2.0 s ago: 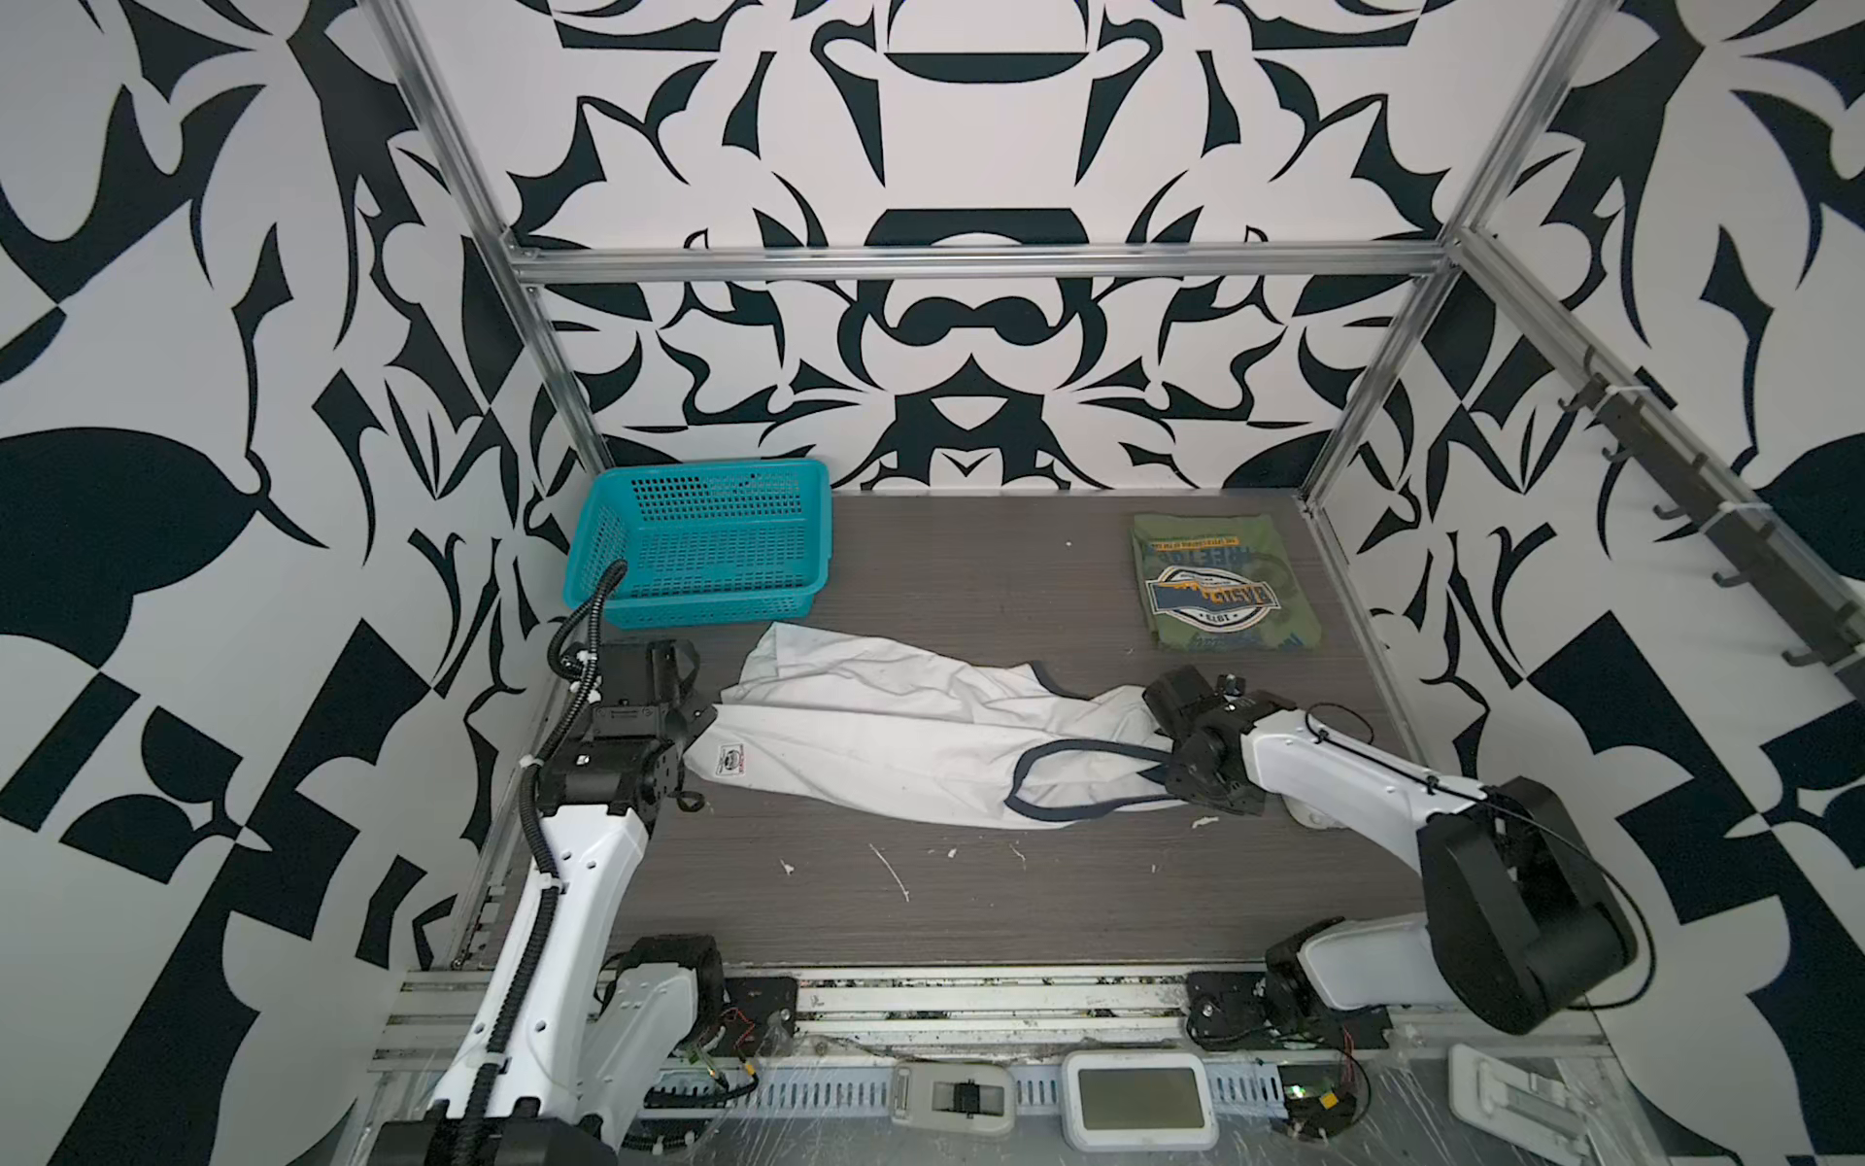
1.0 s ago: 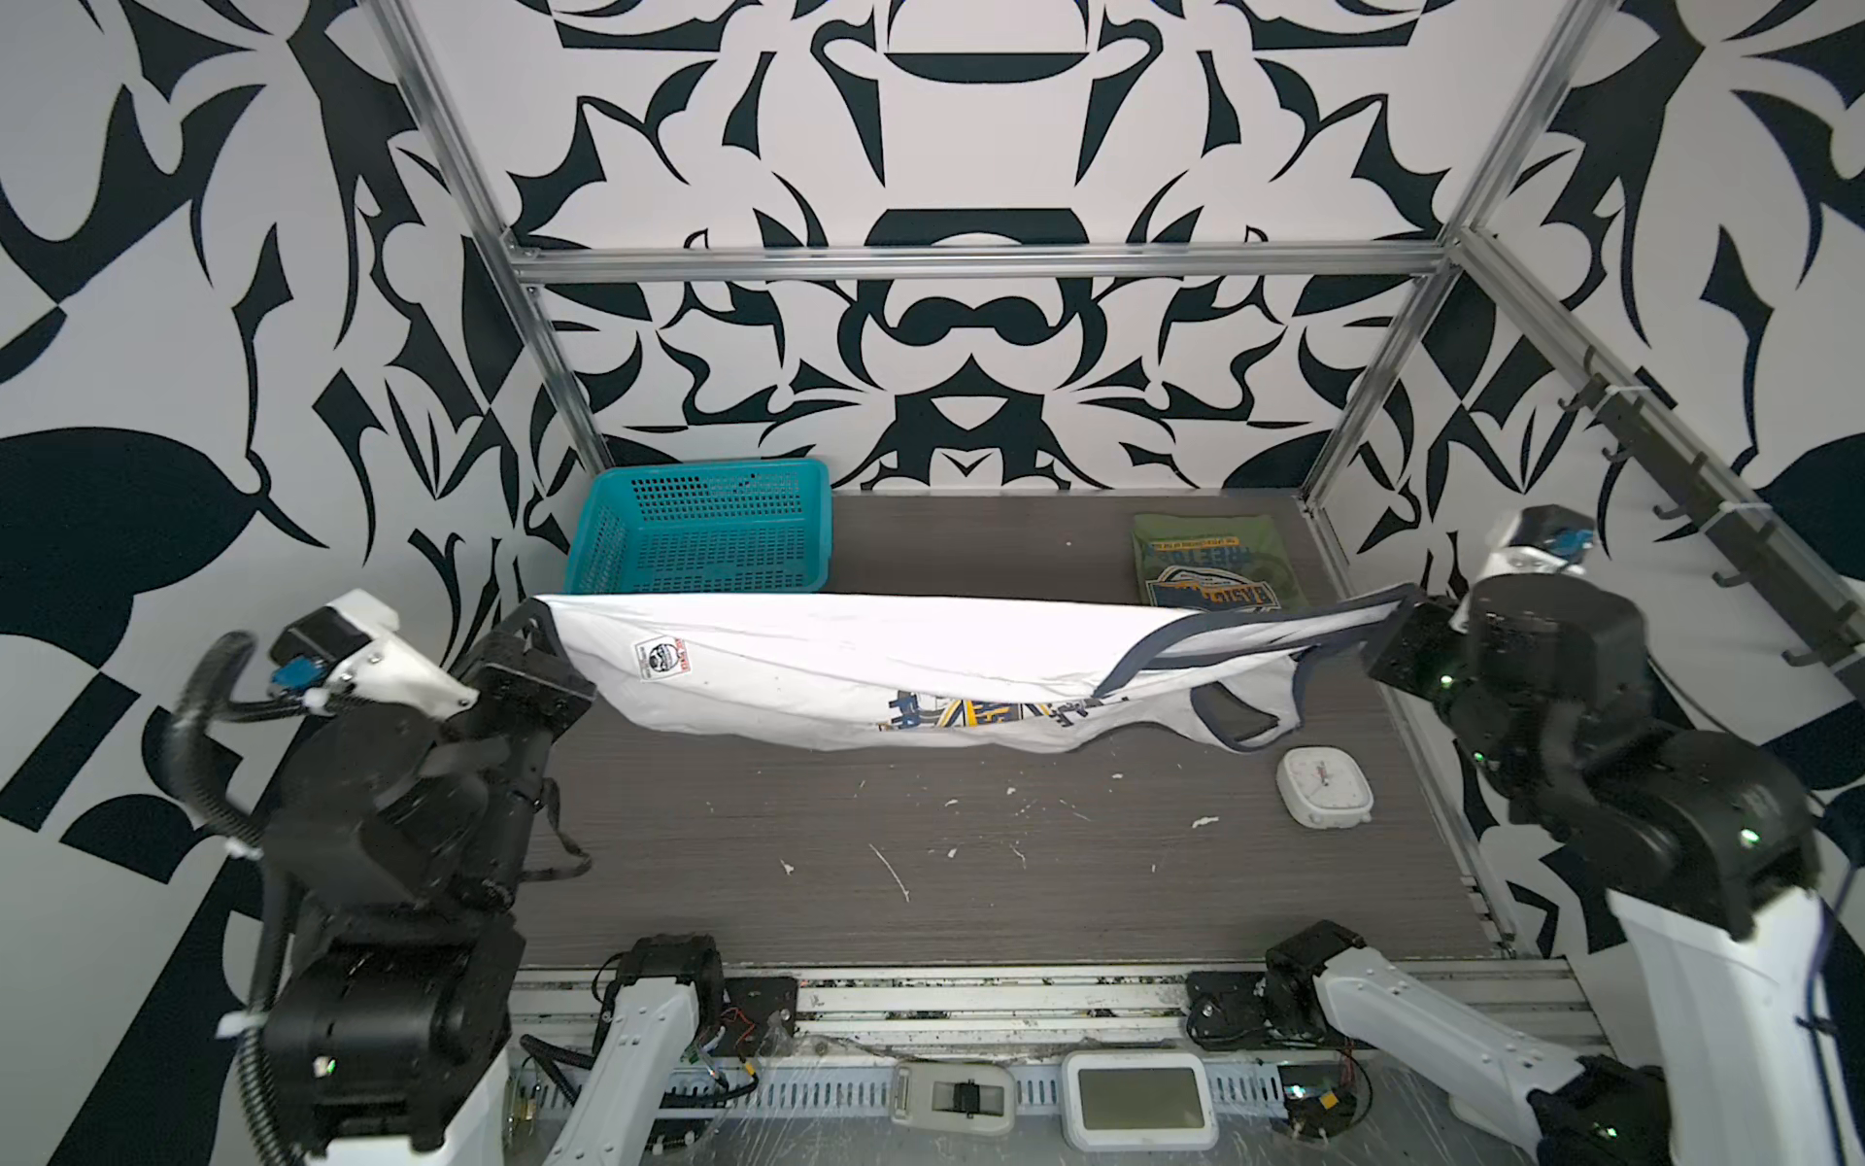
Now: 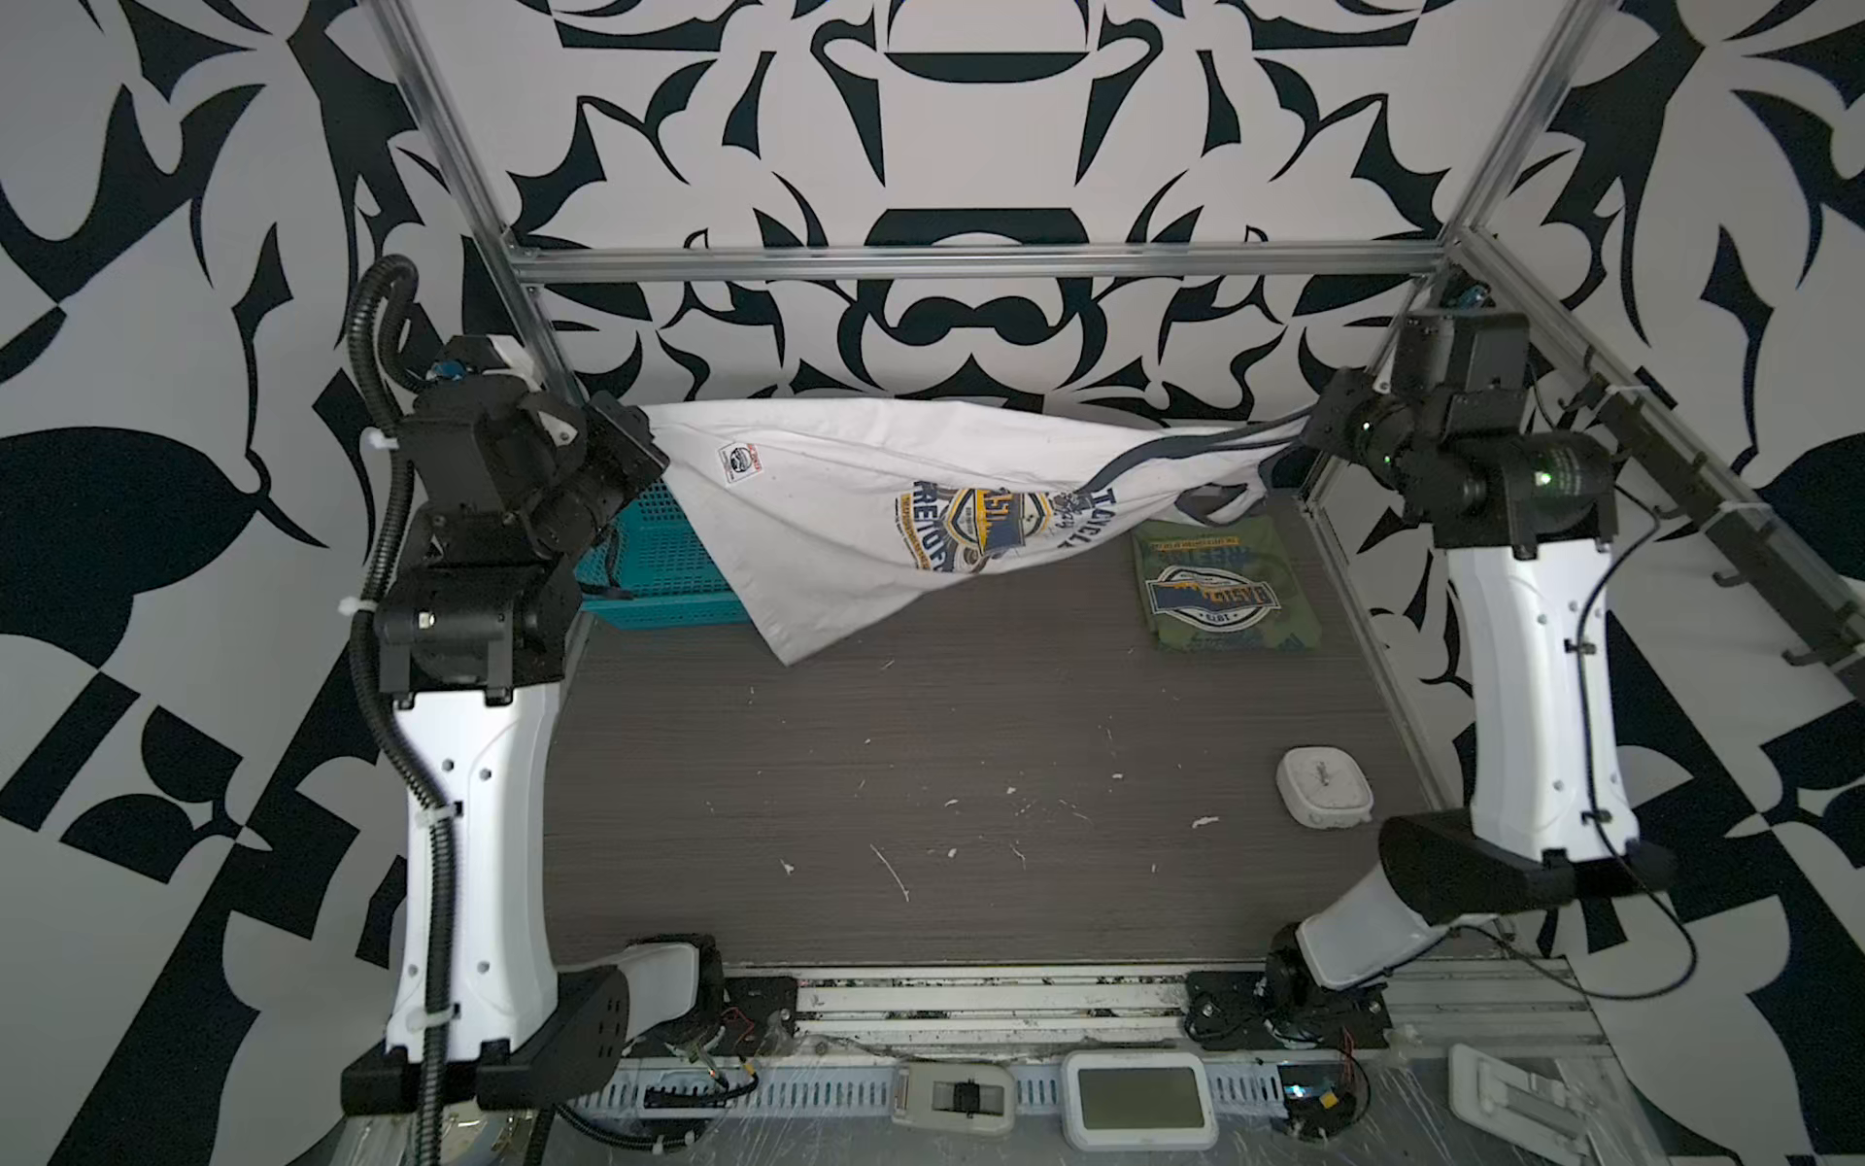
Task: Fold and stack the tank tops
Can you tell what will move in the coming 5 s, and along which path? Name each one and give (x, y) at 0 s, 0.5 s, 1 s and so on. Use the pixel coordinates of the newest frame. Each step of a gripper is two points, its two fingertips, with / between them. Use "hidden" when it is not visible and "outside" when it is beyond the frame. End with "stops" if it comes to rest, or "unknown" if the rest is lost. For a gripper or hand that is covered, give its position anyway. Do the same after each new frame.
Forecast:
white tank top with navy trim: (927, 507) (956, 685) (970, 711) (970, 711) (968, 710) (966, 709) (965, 708) (965, 708) (964, 707) (962, 703) (970, 749)
robot's left gripper: (642, 418)/(643, 417) (714, 732)/(714, 731) (714, 786)/(715, 785) (711, 792)/(711, 791) (709, 794)/(710, 793) (709, 796)/(710, 795) (708, 794)/(709, 793) (707, 794)/(707, 793) (706, 793)/(707, 792) (715, 774)/(715, 773) (725, 839)/(736, 813)
robot's right gripper: (1341, 403)/(1343, 404) (1244, 718)/(1246, 719) (1210, 727)/(1268, 751) (1093, 841)/(1133, 850) (1059, 823)/(1074, 827) (1028, 768)/(1044, 770) (1033, 796)/(1059, 798) (1036, 818)/(1054, 819) (1039, 804)/(1048, 804) (1090, 789)/(1091, 789) (1126, 880)/(1128, 880)

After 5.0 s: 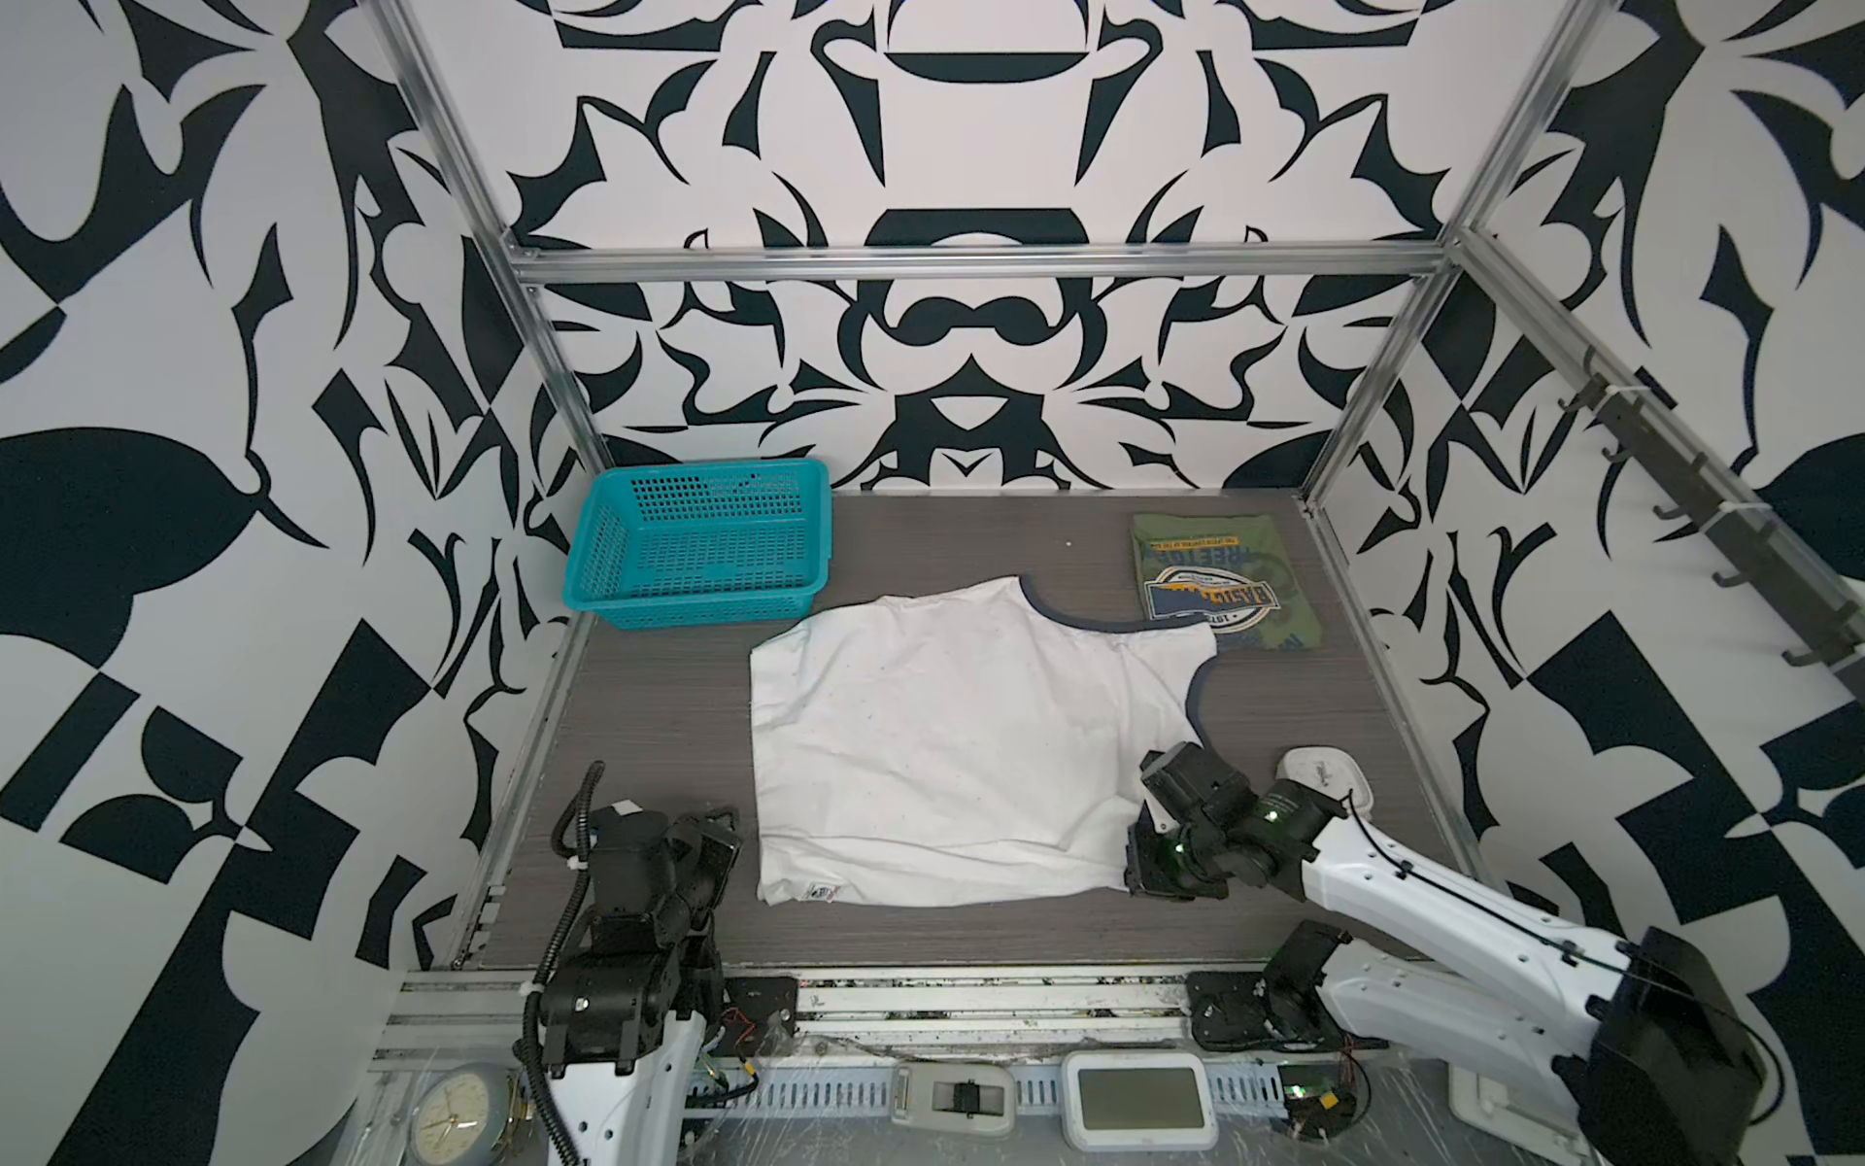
robot's left gripper: (725, 839)/(736, 813) (731, 834)/(756, 793) (818, 803)/(855, 776) (793, 812)/(833, 773) (748, 800)/(789, 758) (797, 827)/(845, 792) (771, 776)/(812, 735) (743, 777)/(788, 734) (770, 834)/(816, 796) (765, 892)/(805, 845) (753, 817)/(802, 772)
robot's right gripper: (1126, 880)/(1128, 880) (1115, 867)/(1158, 871) (1073, 756)/(1117, 756) (1072, 796)/(1114, 798) (1114, 779)/(1162, 792) (1168, 786)/(1214, 815) (1203, 760)/(1239, 800) (1173, 727)/(1217, 751) (1090, 763)/(1131, 773) (1126, 804)/(1170, 818) (1137, 767)/(1183, 779)

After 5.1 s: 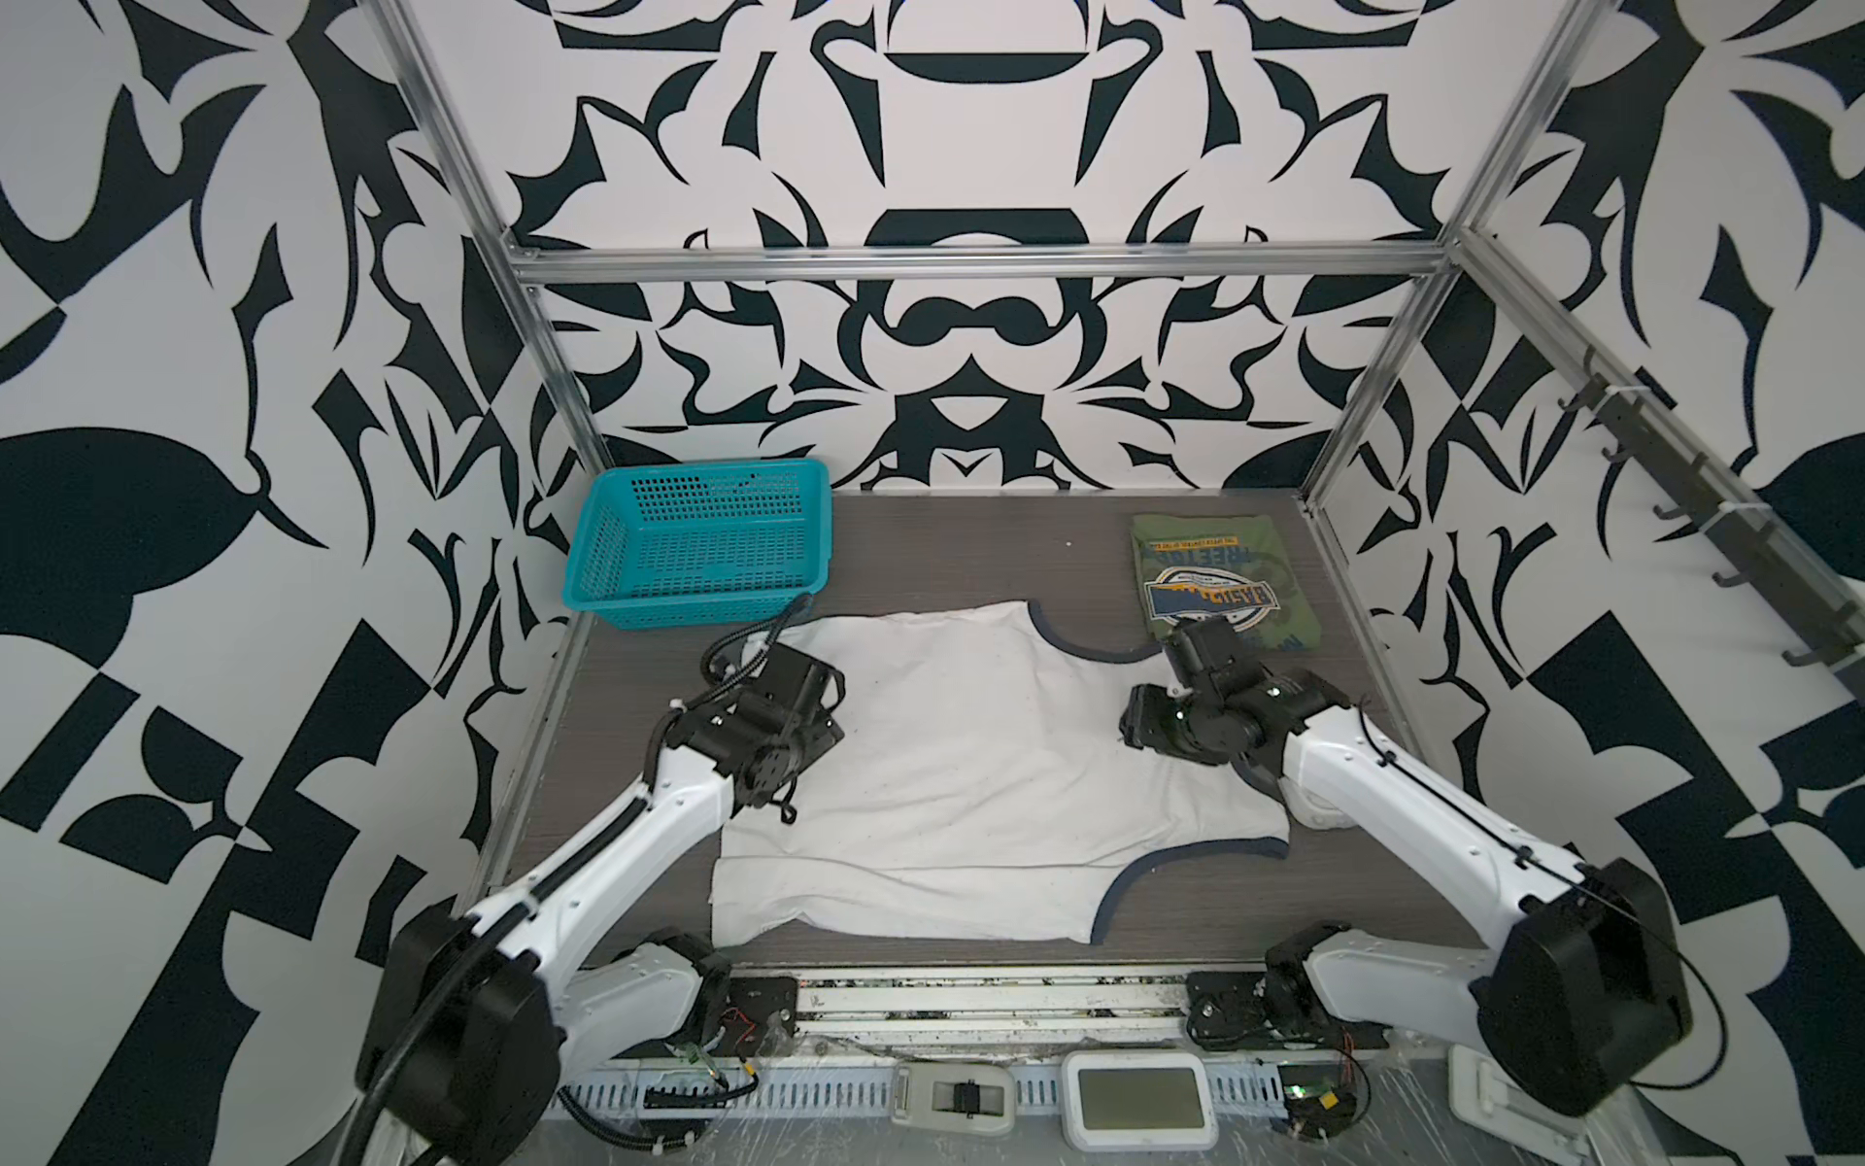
robot's left gripper: (769, 767)/(818, 726) (741, 663)/(774, 630) (743, 667)/(770, 640) (754, 656)/(765, 645) (752, 646)/(753, 645) (743, 708)/(758, 692) (722, 726)/(762, 687) (745, 727)/(770, 706) (753, 710)/(757, 707) (753, 626)/(754, 626) (750, 655)/(751, 654)
robot's right gripper: (1121, 725)/(1164, 736) (1025, 626)/(1060, 632) (1017, 605)/(1048, 611) (1012, 599)/(1036, 604) (1029, 600)/(1032, 600) (1052, 652)/(1054, 652) (1056, 706)/(1074, 708) (1047, 704)/(1067, 707) (1046, 710)/(1054, 711) (1045, 676)/(1046, 676) (1048, 697)/(1049, 697)

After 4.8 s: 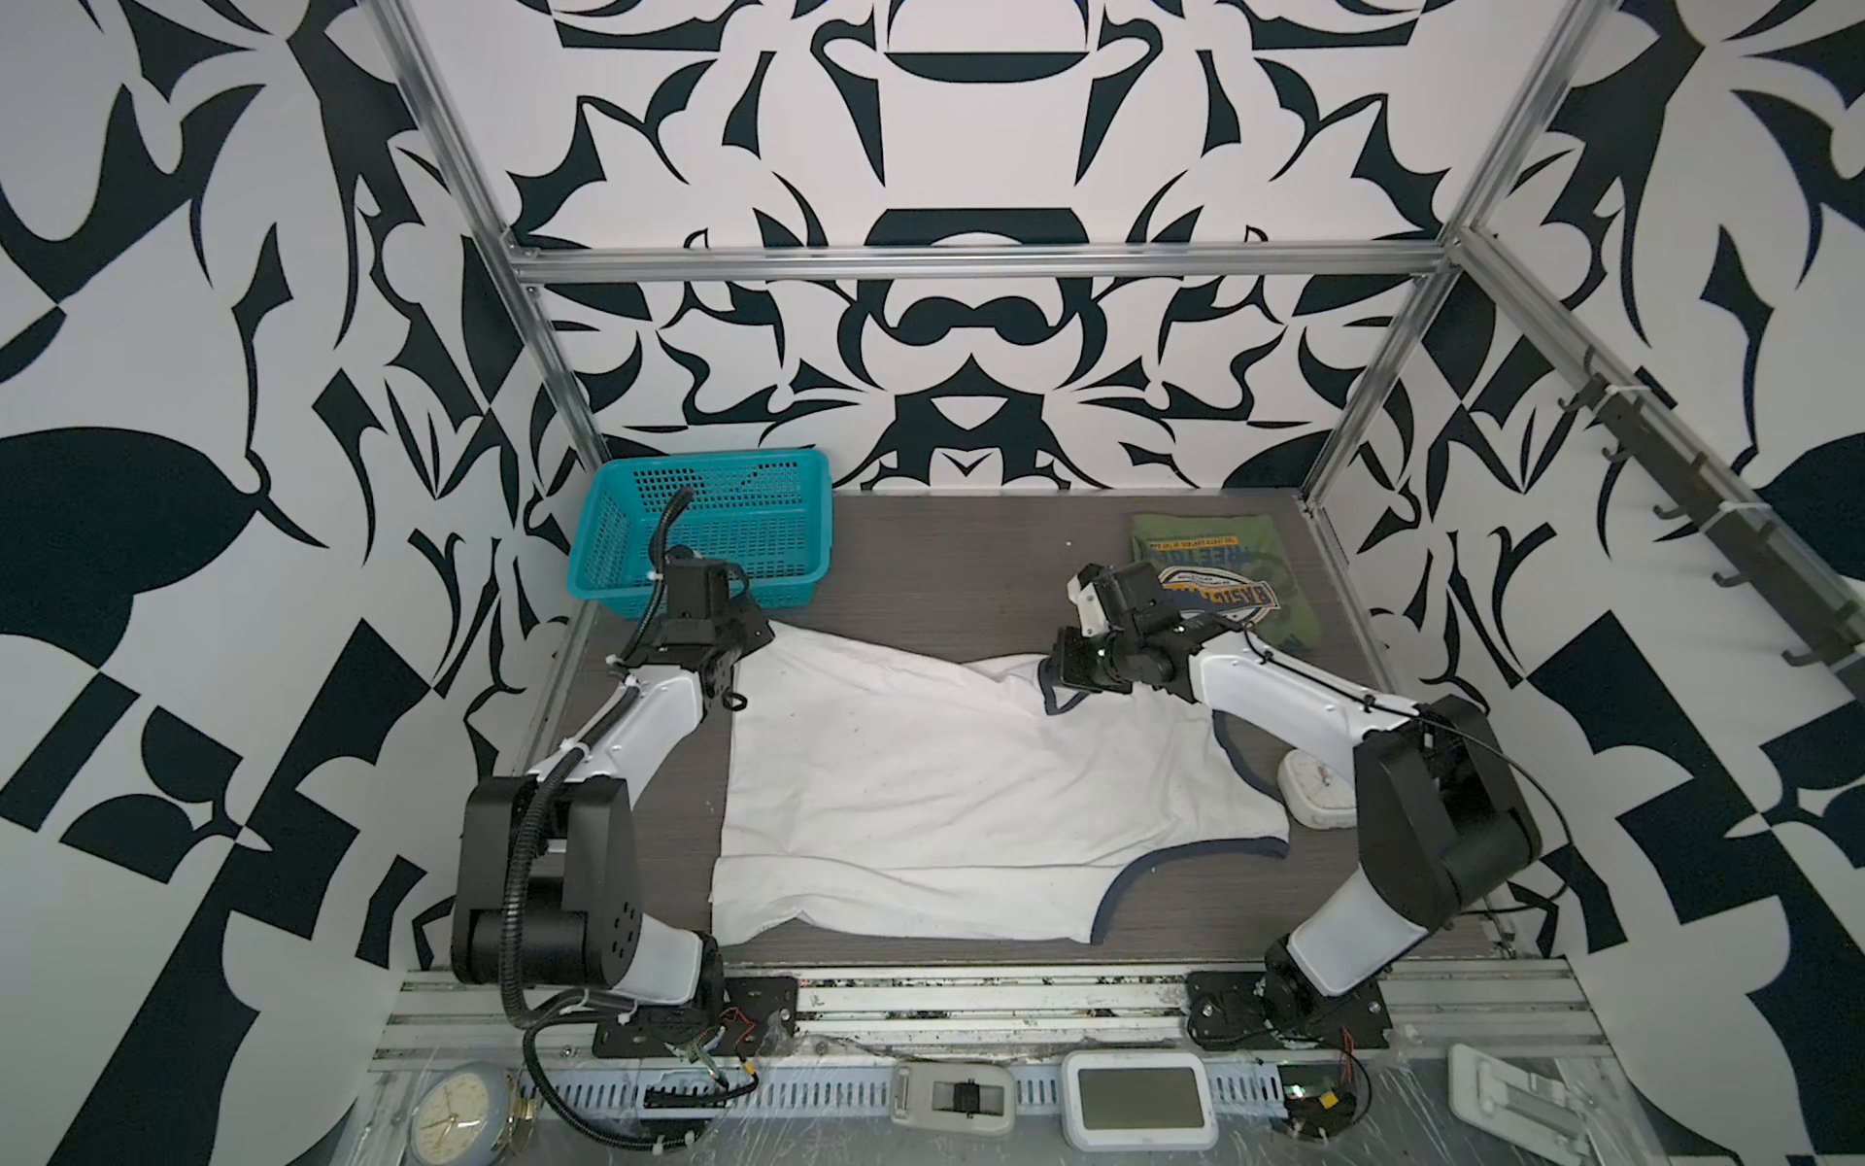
robot's left gripper: (745, 619)/(746, 618) (746, 683)/(747, 682) (736, 695)/(736, 695) (723, 703)/(724, 703) (704, 752)/(723, 734) (722, 700)/(757, 667) (759, 726)/(786, 698) (735, 732)/(758, 698) (751, 728)/(786, 694) (755, 745)/(787, 713) (760, 696)/(788, 662)
robot's right gripper: (1045, 669)/(1046, 669) (1052, 724)/(1061, 725) (1029, 733)/(1053, 737) (1042, 733)/(1044, 733) (1055, 763)/(1066, 764) (1085, 682)/(1124, 690) (1131, 676)/(1166, 692) (1176, 696)/(1193, 706) (1085, 680)/(1115, 688) (992, 725)/(1021, 727) (1021, 641)/(1046, 647)

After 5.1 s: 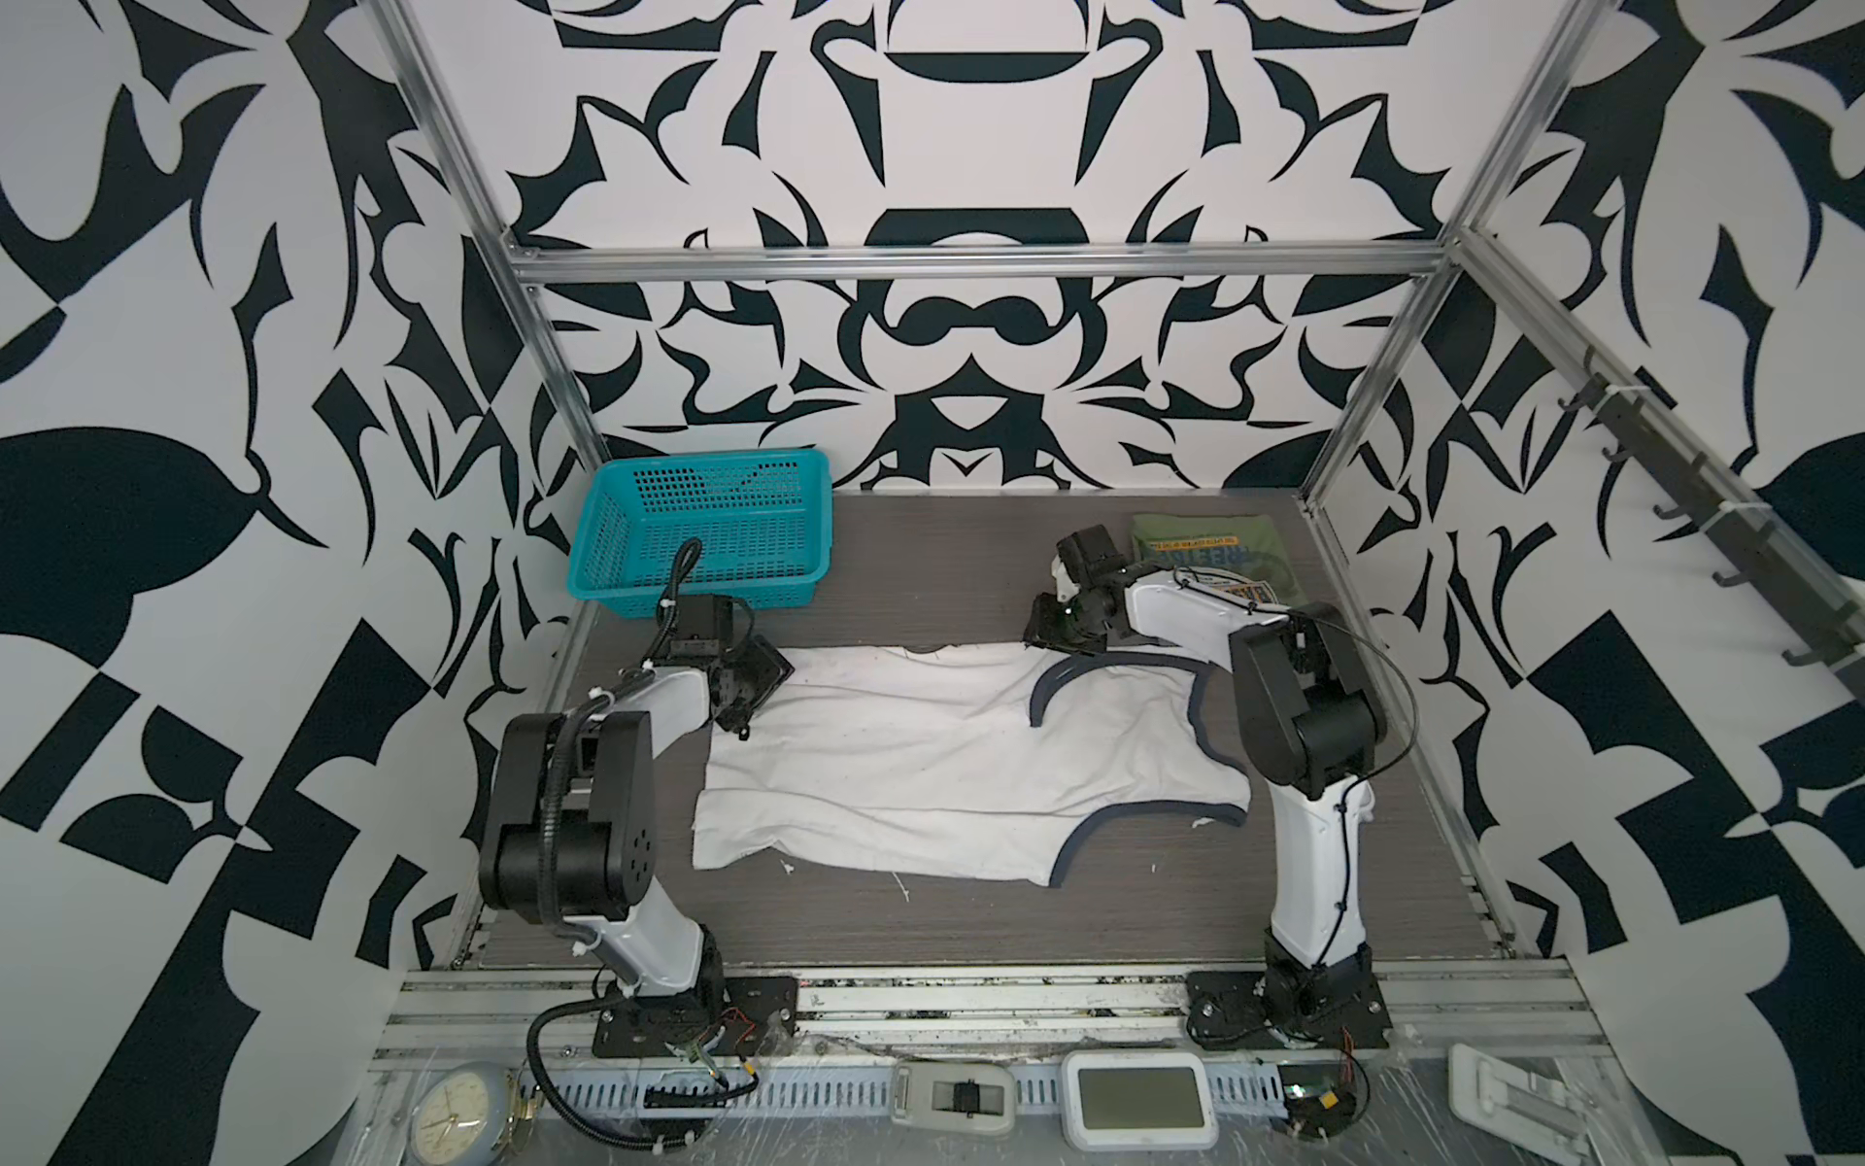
robot's left gripper: (755, 700)/(785, 665) (686, 789)/(718, 748) (686, 839)/(714, 803) (704, 819)/(719, 801) (709, 812)/(714, 806) (703, 800)/(705, 797) (705, 759)/(708, 757) (717, 713)/(724, 707) (702, 734)/(733, 706) (729, 727)/(734, 723) (714, 713)/(715, 711)
robot's right gripper: (1025, 636)/(1052, 643) (1031, 743)/(1068, 741) (1062, 853)/(1100, 855) (1072, 872)/(1109, 876) (1044, 883)/(1076, 884) (1042, 861)/(1044, 861) (1053, 781)/(1055, 781) (1046, 753)/(1049, 753) (1034, 736)/(1057, 739) (1031, 747)/(1050, 749) (1027, 743)/(1032, 744)

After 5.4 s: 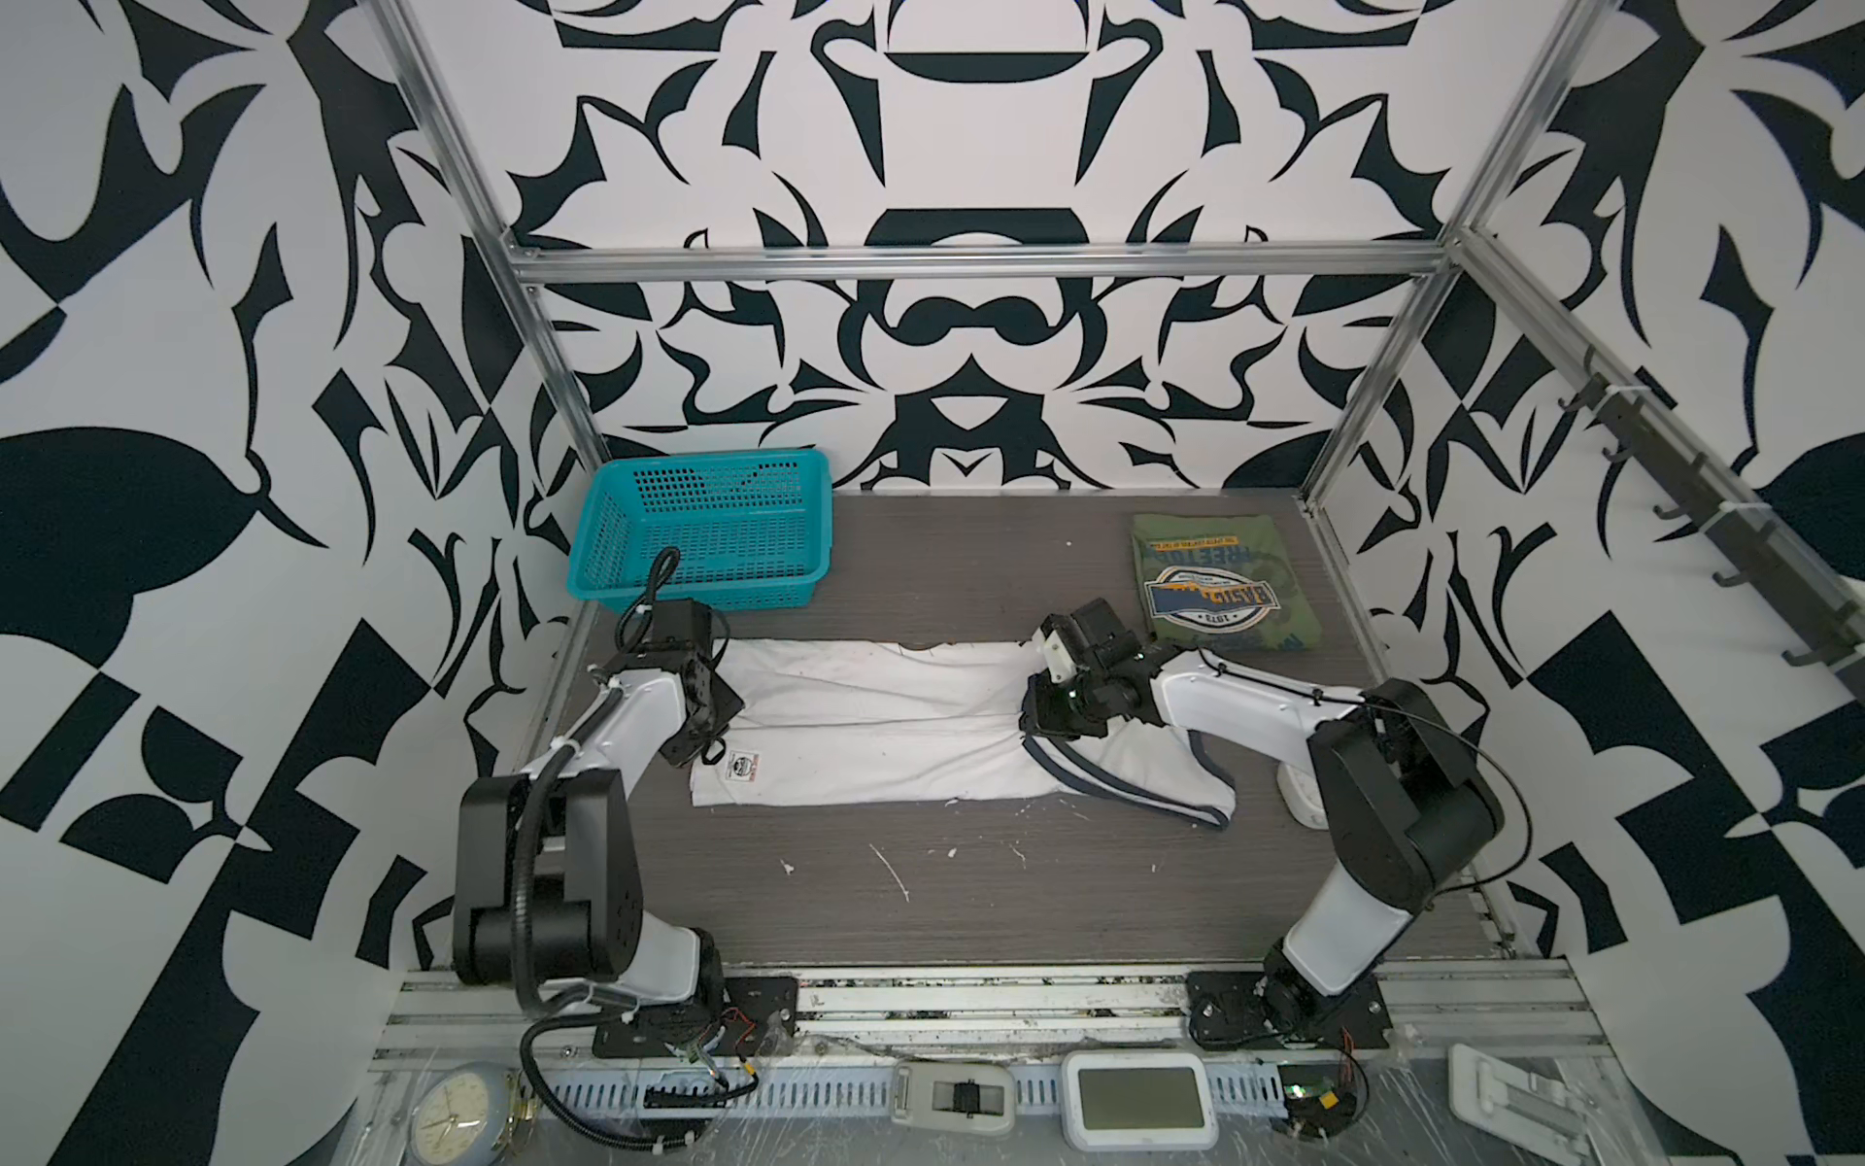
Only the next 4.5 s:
robot's left gripper: (705, 731)/(706, 730) (686, 728)/(717, 704) (732, 723)/(774, 695) (755, 740)/(794, 713) (755, 742)/(794, 715) (754, 742)/(794, 716) (753, 743)/(793, 717) (750, 745)/(790, 718) (739, 745)/(779, 717) (730, 741)/(774, 710)
robot's right gripper: (1021, 724)/(1024, 724) (1019, 718)/(1048, 721) (1142, 793)/(1178, 798) (1194, 804)/(1230, 813) (1190, 799)/(1225, 809) (1191, 822)/(1224, 832) (1196, 813)/(1227, 822) (1217, 798)/(1219, 798) (1222, 753)/(1223, 753) (1212, 737)/(1255, 742)

